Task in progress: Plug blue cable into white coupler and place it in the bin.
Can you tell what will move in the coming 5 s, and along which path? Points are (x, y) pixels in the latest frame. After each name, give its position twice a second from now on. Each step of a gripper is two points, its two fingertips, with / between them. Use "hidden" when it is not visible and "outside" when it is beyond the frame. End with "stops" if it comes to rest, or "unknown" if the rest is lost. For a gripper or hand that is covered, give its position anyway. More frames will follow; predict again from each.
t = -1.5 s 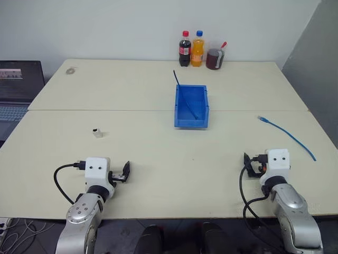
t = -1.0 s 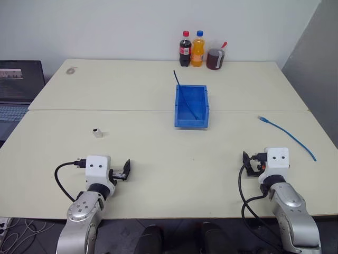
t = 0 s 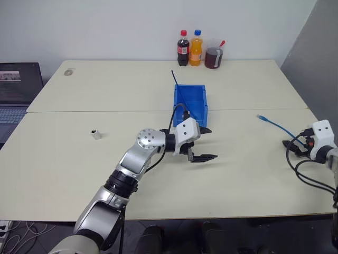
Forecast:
blue ethernet cable: (288, 133) (288, 138) (287, 143) (259, 143) (223, 150) (188, 157) (173, 157) (172, 153) (172, 148) (214, 109) (226, 108)
left gripper: (212, 131)/(218, 156) (206, 126)/(212, 151) (200, 122)/(206, 146) (174, 121)/(179, 145) (154, 131)/(161, 154) (133, 142)/(142, 164) (137, 148)/(142, 168) (140, 152)/(144, 165) (143, 156)/(145, 162) (176, 142)/(178, 146) (187, 152)/(189, 155)
right gripper: (282, 141)/(306, 133) (284, 143)/(299, 137) (286, 146)/(292, 142) (262, 146)/(264, 141) (233, 154)/(237, 143) (205, 162)/(210, 145) (199, 169)/(206, 151) (201, 165)/(210, 149) (204, 161)/(215, 146) (188, 152)/(193, 141) (182, 149)/(183, 142)

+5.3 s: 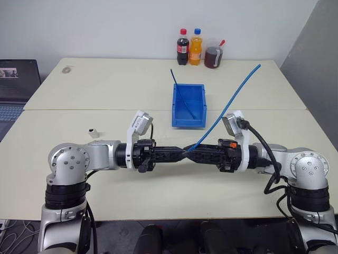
blue ethernet cable: (225, 110) (226, 111) (223, 108) (220, 105) (223, 109) (222, 109) (221, 109) (221, 109) (227, 106) (230, 102) (230, 101)
left gripper: (185, 151)/(187, 155) (184, 150)/(186, 153) (182, 146)/(184, 150) (181, 143)/(183, 147) (185, 148)/(187, 151) (184, 148)/(187, 151) (185, 149)/(187, 152) (179, 151)/(182, 157) (139, 150)/(153, 157) (96, 151)/(122, 151) (94, 139)/(117, 139)
right gripper: (183, 153)/(183, 149) (183, 151)/(183, 148) (181, 147)/(182, 144) (180, 144)/(182, 141) (181, 138)/(183, 135) (180, 144)/(181, 141) (179, 145)/(181, 143) (179, 144)/(182, 141) (186, 137)/(188, 134) (189, 130)/(191, 128) (189, 129)/(191, 126)

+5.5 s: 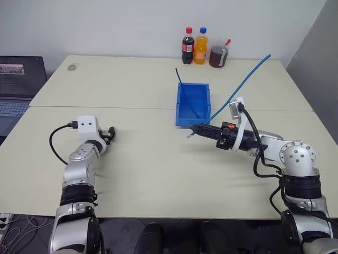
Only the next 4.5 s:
blue ethernet cable: (230, 99) (233, 98) (215, 104) (197, 117) (190, 128) (187, 131) (182, 135) (179, 138) (201, 91) (208, 67)
white coupler: hidden hidden (175, 166) (175, 165) (175, 164) (175, 164) (175, 164) (174, 165) (177, 131) (186, 108)
left gripper: (92, 128)/(112, 127) (109, 129)/(118, 130) (156, 152)/(159, 157) (183, 165)/(183, 173) (183, 163)/(183, 171) (182, 163)/(183, 171) (182, 163)/(182, 171) (181, 161)/(182, 171) (169, 137)/(176, 153) (154, 116)/(171, 130)
right gripper: (189, 127)/(191, 125) (191, 126)/(193, 124) (181, 136)/(183, 133) (171, 150)/(173, 147) (168, 158)/(170, 155) (167, 158)/(169, 155) (166, 159)/(167, 156) (165, 160)/(167, 156) (175, 122)/(177, 119) (186, 91)/(189, 88)

